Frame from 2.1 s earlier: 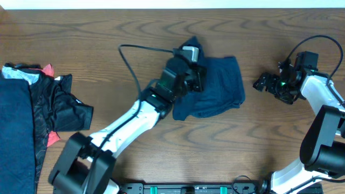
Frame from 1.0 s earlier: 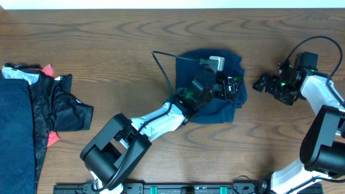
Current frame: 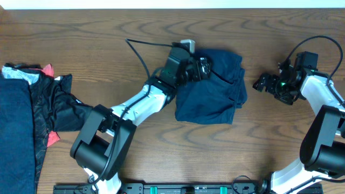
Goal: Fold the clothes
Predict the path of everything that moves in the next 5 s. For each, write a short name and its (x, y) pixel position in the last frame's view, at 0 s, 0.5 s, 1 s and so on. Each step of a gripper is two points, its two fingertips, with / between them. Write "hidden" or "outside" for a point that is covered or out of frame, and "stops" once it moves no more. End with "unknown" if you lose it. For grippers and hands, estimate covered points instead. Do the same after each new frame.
robot's left gripper: (193, 65)/(213, 64) (216, 97)/(230, 98) (227, 119)/(242, 122) (200, 81)/(218, 81) (180, 82)/(198, 80) (178, 84)/(197, 83) (186, 90)/(206, 91) (184, 96)/(204, 96) stops
robot's right gripper: (254, 86)/(275, 95) (254, 86)/(275, 96) (254, 87)/(274, 97) (252, 87)/(272, 97) (232, 80)/(250, 84) (230, 80)/(244, 85) (245, 81)/(258, 88) (244, 84)/(252, 89) (245, 72)/(254, 80) (232, 74)/(238, 81) (238, 72)/(242, 82)

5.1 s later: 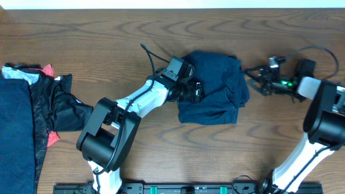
navy blue shorts: (211, 88) (211, 88) (211, 88) (211, 88) (211, 88) (212, 87) (212, 87) (216, 87) (226, 86) stops
robot's right gripper: (246, 72)/(249, 82) (250, 70)/(247, 82) (242, 71)/(236, 82) (224, 74)/(221, 84) (226, 74)/(223, 83) (228, 74)/(224, 83) (228, 73)/(225, 83) (241, 71)/(253, 82) (277, 70)/(277, 70) (260, 68)/(282, 77) (242, 77)/(264, 83)

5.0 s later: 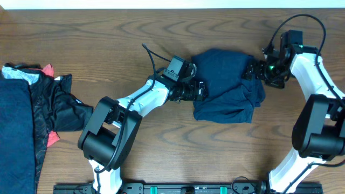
navy blue shorts: (226, 86) (226, 86) (226, 86) (226, 86) (231, 82) (244, 74) (257, 75) (278, 82) (316, 97) (338, 116) (340, 109)
robot's right gripper: (242, 77)/(264, 83) (236, 82)/(257, 88) (242, 86)/(242, 86) (242, 86)/(242, 86) (251, 72)/(251, 72) (266, 68)/(266, 68) (276, 71)/(276, 71) (308, 85)/(308, 85) outside outside outside

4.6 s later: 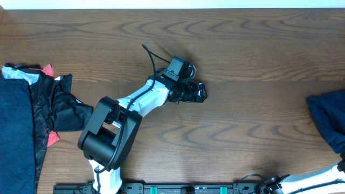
navy blue shorts: (341, 119) (340, 107) (340, 95) (339, 89) (339, 89) (338, 89) (337, 89) (337, 89) (337, 89) (337, 89) (339, 86)
robot's right gripper: outside outside outside outside outside outside (296, 78)/(296, 78) (291, 85)/(291, 85) (312, 97)/(312, 97) (313, 94)/(313, 94) (318, 84)/(318, 84)

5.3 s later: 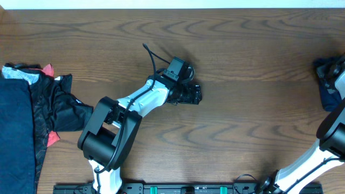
robot's left gripper: (184, 99)/(201, 99) (184, 99)/(201, 100) (184, 99)/(201, 99) (184, 99)/(201, 99) (184, 99)/(201, 99) (184, 99)/(201, 99) (184, 99)/(201, 99) (179, 91)/(198, 92) (145, 84)/(169, 87) (100, 109)/(127, 111) (83, 116)/(112, 115)
robot's right gripper: (330, 77)/(330, 77) outside (343, 94)/(343, 94) (332, 57)/(332, 57) outside outside outside outside outside (342, 60)/outside (337, 64)/outside

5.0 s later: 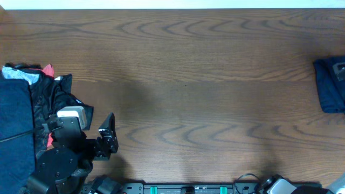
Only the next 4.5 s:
robot's left gripper: (83, 116)/(112, 115) (83, 116)/(112, 115) (82, 117)/(112, 116) (69, 103)/(99, 97) (12, 121)/(40, 103) outside/(10, 160) (41, 135)/(64, 125) (76, 113)/(94, 103) (82, 116)/(99, 106) (82, 116)/(99, 106)

